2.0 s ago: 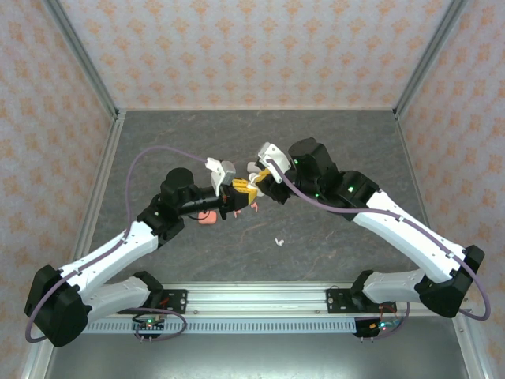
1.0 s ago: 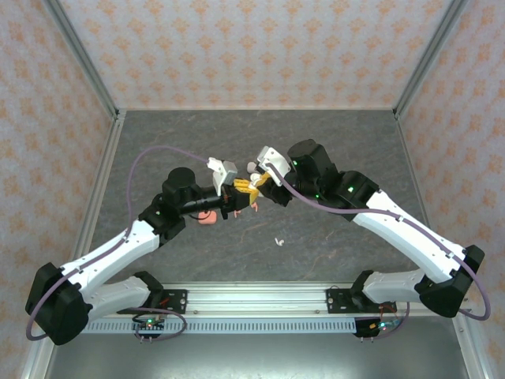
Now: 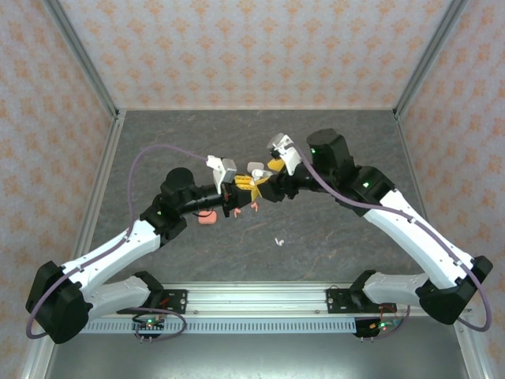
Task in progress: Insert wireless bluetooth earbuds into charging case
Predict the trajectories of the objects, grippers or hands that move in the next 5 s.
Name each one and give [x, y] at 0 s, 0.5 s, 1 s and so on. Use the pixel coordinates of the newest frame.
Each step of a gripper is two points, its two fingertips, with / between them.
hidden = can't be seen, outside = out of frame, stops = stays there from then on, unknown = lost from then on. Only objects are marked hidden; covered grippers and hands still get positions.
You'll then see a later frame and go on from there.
white charging case: [260, 178] [253, 174] [236, 172] stops
white earbud: [260, 177] [249, 175] [232, 174] stops
robot's left gripper: [259, 184]/[260, 187] [251, 178]/[253, 181] [234, 177]/[237, 180] stops
robot's right gripper: [257, 186]/[267, 165] [273, 172]/[291, 156] [276, 219]/[295, 214] [278, 233]/[295, 228] [277, 238]/[293, 233] [275, 241]/[291, 235] [277, 245]/[291, 240] [284, 250]/[296, 245] [279, 243]/[290, 238] [277, 243]/[287, 239] [279, 244]/[286, 240]

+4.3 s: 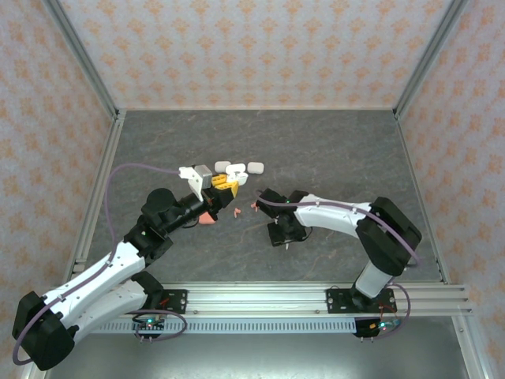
white charging case: [236, 174] [237, 174] [238, 174] [238, 174] [243, 171] [245, 169] [245, 168] stops
white earbud: [232, 176] [233, 176] [234, 176] [234, 176] [239, 172] [241, 170] [241, 170] [241, 170] hidden hidden hidden
white earbud: [286, 244] hidden hidden hidden hidden [249, 167] [250, 167] hidden hidden hidden hidden
robot's left gripper: [234, 179]/[237, 182] [234, 179]/[237, 181] [234, 179]/[237, 181] [236, 179]/[239, 181] [243, 172]/[246, 175] [245, 172]/[247, 174] stops
robot's right gripper: [277, 243]/[288, 238] [278, 243]/[285, 240] [280, 243]/[285, 241] [278, 222]/[284, 219] [271, 161]/[277, 157] [250, 159]/[255, 155] [251, 162]/[256, 158] [248, 166]/[255, 161] [251, 162]/[268, 151] [242, 166]/[258, 156] [241, 169]/[253, 156]

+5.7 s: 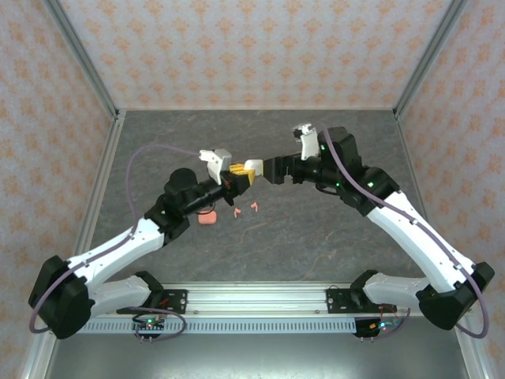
white charging case: [253, 168] [272, 166] [279, 167] [281, 169] stops
pink charging case: [208, 217] [208, 217] [208, 217] [208, 217] [208, 217] [208, 217] [208, 217] [208, 217] [206, 218] [210, 217] [224, 204]
robot's left gripper: [252, 168]/[254, 171] [274, 165]/[277, 166] [282, 167]/[285, 166] [282, 166]/[289, 165] [273, 165]/[285, 164] [220, 142]/[235, 138] [172, 166]/[188, 155] [154, 175]/[168, 161] [152, 181]/[167, 168] [151, 184]/[168, 172] [176, 172]/[189, 169]
robot's right gripper: [264, 168]/[288, 155] [306, 166]/[336, 162] [309, 171]/[339, 168] [308, 174]/[338, 171] [307, 175]/[337, 172] [288, 186]/[315, 175] [239, 227]/[248, 198] [212, 228]/[212, 200] [208, 231]/[206, 210] [208, 228]/[207, 217] [233, 198]/[235, 188]

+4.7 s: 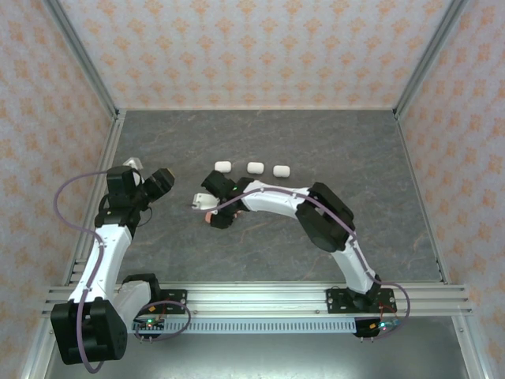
pink charging case: [213, 216] [232, 196] [251, 176] [251, 176] [252, 176] [251, 175] [246, 169] [246, 167] [245, 168] [234, 168] [224, 169]
robot's left gripper: [154, 184]/[170, 173] [201, 169]/[213, 172] [241, 179]/[248, 184] [252, 180]/[255, 183] [253, 181]/[256, 182] [253, 177]/[255, 179] [245, 169]/[248, 172] [246, 167]/[249, 171] [247, 167]/[249, 170] [247, 167]/[250, 171] [224, 171]/[228, 175]
robot's right gripper: [216, 223]/[216, 213] [243, 190]/[246, 179] [250, 184]/[254, 172] [252, 185]/[256, 173] [251, 187]/[255, 175] [254, 189]/[266, 161] [259, 181]/[277, 154] [257, 175]/[275, 154] [254, 167]/[272, 148] [255, 161]/[273, 143] [261, 173]/[278, 160]

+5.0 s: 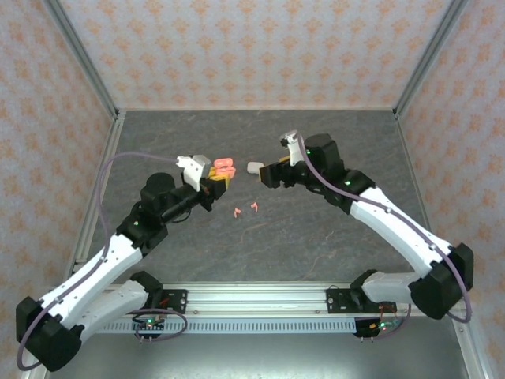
pink charging case: [224, 169] [202, 178] [193, 182] [194, 182] [196, 182] [205, 181] [224, 177] [235, 175] stops
pink earbud: [237, 212] [237, 212] [237, 212] hidden [235, 213] [240, 197] [244, 177] [244, 165] [241, 166] [238, 168] [236, 169]
robot's left gripper: [224, 172]/[228, 175] [194, 184]/[198, 187] [192, 185]/[197, 188] [194, 186]/[199, 188] [195, 186]/[199, 188] [204, 185]/[208, 187] [226, 178]/[230, 181] [238, 174]/[241, 178] stops
robot's right gripper: [261, 174]/[278, 161] [237, 209]/[246, 201] [231, 215]/[238, 208] [231, 217]/[237, 211] [234, 216]/[236, 213] [243, 191]/[246, 189] [253, 162]/[256, 159] [244, 168]/[246, 164] [241, 169]/[243, 166] [239, 167]/[241, 164] [237, 172]/[239, 167]

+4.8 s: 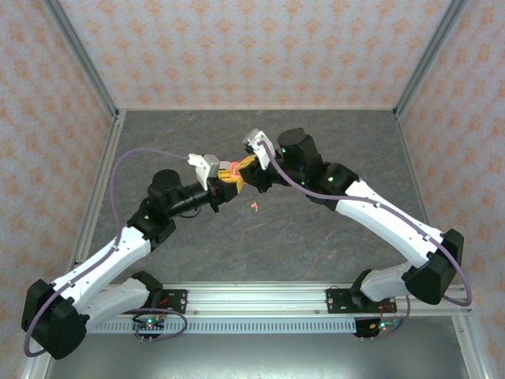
pink charging case: [238, 173] [237, 171] [237, 170] [237, 169] [236, 169] [236, 168] [230, 173] [224, 179] [220, 184] stops
pink earbud: [236, 169] [235, 169] [235, 168] [234, 168] [234, 169] [233, 169] [226, 174] [219, 180] [216, 184] stops
robot's left gripper: [240, 175]/[243, 179] [241, 176]/[244, 180] [240, 175]/[243, 179] [237, 171]/[239, 174] [237, 170]/[239, 174] [236, 170]/[239, 174] [228, 176]/[232, 180] [222, 182]/[226, 186] [220, 186]/[223, 190] stops
robot's right gripper: [238, 170]/[240, 166] [236, 174]/[240, 166] [244, 163]/[254, 148] [246, 160]/[260, 144] [239, 166]/[254, 150] [241, 167]/[257, 149] [263, 159]/[288, 149] [264, 182]/[282, 178] [247, 203]/[260, 197] [249, 207]/[259, 202] [249, 208]/[257, 203]

